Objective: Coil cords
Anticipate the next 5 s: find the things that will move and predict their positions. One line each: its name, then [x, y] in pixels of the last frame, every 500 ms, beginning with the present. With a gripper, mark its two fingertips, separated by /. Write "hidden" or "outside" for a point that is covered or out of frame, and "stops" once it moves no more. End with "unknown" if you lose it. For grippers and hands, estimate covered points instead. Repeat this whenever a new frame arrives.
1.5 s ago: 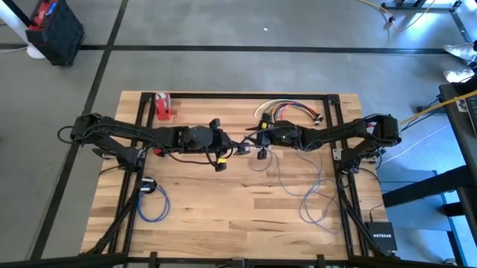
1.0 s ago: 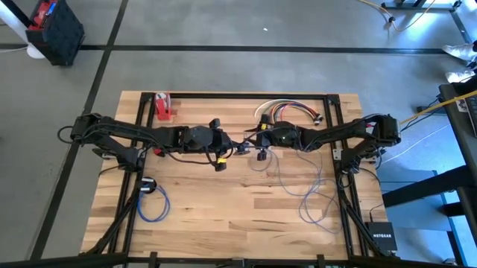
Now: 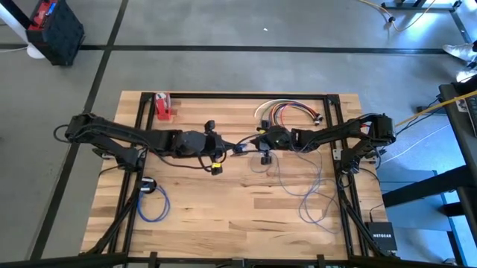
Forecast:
small blue spool: [238, 149] [237, 149] [236, 148] [236, 148] [240, 150] [243, 152] [252, 139] [254, 133] [254, 132] stops
robot's left gripper: [235, 146]/[235, 146] [235, 144]/[235, 144] [235, 143]/[235, 143] [234, 144]/[234, 144] [239, 151]/[239, 151] [242, 148]/[242, 148] [246, 132]/[246, 132] [249, 128]/[249, 128] [249, 128]/[249, 128] [249, 127]/[249, 127] [249, 123]/[249, 124]
robot's right gripper: [251, 141]/[251, 141] [254, 143]/[254, 143] [256, 145]/[256, 144] [257, 144]/[258, 138] [259, 146]/[258, 139] [259, 150]/[259, 143] [262, 139]/[264, 133] [259, 131]/[262, 125] [260, 130]/[262, 125] [256, 134]/[256, 133] [254, 138]/[254, 138]

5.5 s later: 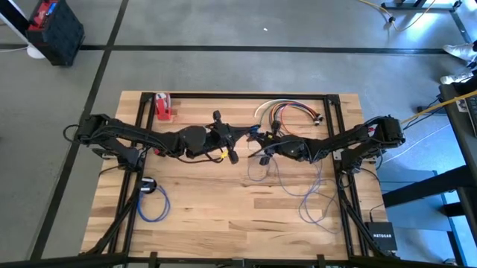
robot's right gripper: [252, 135]/[252, 135] [247, 138]/[247, 138] [254, 139]/[255, 135] [262, 139]/[265, 132] [254, 130]/[257, 123] [253, 131]/[253, 130] [250, 141]/[250, 141] [245, 141]/[245, 141] [244, 140]/[244, 140] [246, 142]/[246, 142] [241, 140]/[241, 140]

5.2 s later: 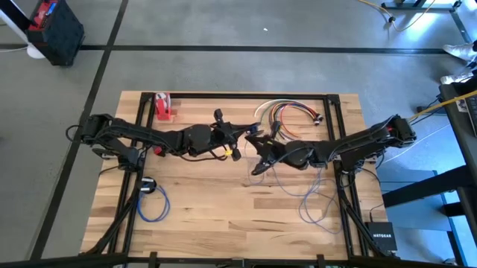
robot's right gripper: [245, 136]/[245, 136] [259, 131]/[259, 131] [257, 139]/[257, 139] [264, 150]/[264, 146] [251, 148]/[254, 140] [245, 148]/[247, 141] [246, 143]/[246, 142] [242, 150]/[242, 150] [251, 144]/[251, 144] [286, 129]/[286, 129] [290, 138]/[290, 138]

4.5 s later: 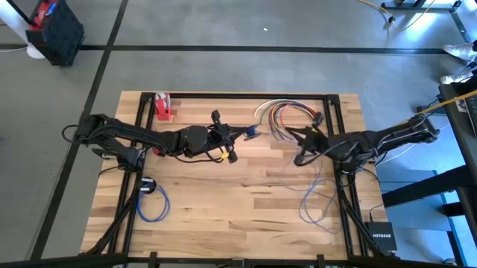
robot's right gripper: [286, 129]/[286, 129] [290, 138]/[290, 138] [281, 146]/[281, 145] [271, 157]/[273, 152] [276, 166]/[277, 159] [273, 161]/[275, 153] [269, 151]/[272, 146] [269, 153]/[270, 150] [273, 154]/[274, 150] [268, 151]/[268, 151] [255, 148]/[255, 147]

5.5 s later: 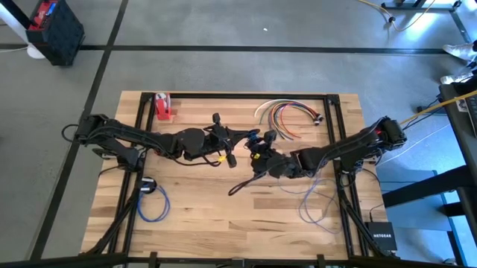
small blue spool: [253, 137] [253, 136] [253, 138] [253, 141] [253, 141] [253, 138] [252, 139] [252, 140] [250, 142] [246, 144] [247, 146]
robot's right gripper: [247, 144]/[247, 144] [247, 145]/[248, 145] [255, 143]/[255, 143] [252, 142]/[252, 142] [247, 147]/[247, 147] [248, 147]/[249, 146] [248, 144]/[248, 144] [266, 133]/[266, 133] [267, 143]/[267, 143] [255, 150]/[255, 149] [269, 155]/[269, 146]

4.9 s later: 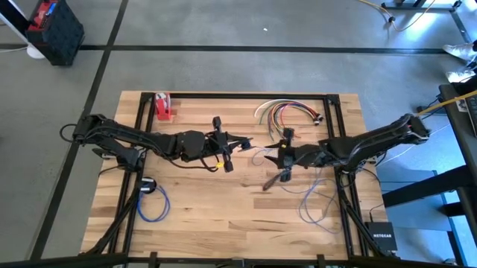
small blue spool: [246, 144] [249, 150] [250, 152] [253, 147] [263, 132] [272, 117] [272, 115] [269, 116] [272, 130] [269, 136] [265, 131]
robot's left gripper: [247, 139]/[247, 139] [251, 148]/[251, 148] [252, 148]/[252, 148] [251, 146]/[251, 147] [253, 136]/[255, 142] [266, 143]/[267, 149] [274, 140]/[275, 146] [276, 142]/[277, 146] [254, 132]/[254, 133] [239, 127]/[239, 127] [247, 134]/[248, 134]
robot's right gripper: [265, 156]/[265, 148] [263, 153]/[262, 143] [255, 152]/[255, 148] [258, 144]/[258, 144] [281, 117]/[281, 116] [282, 114]/[282, 114] [280, 114]/[280, 114] [277, 115]/[277, 115] [279, 125]/[279, 125] [276, 134]/[276, 134] [270, 128]/[270, 128]

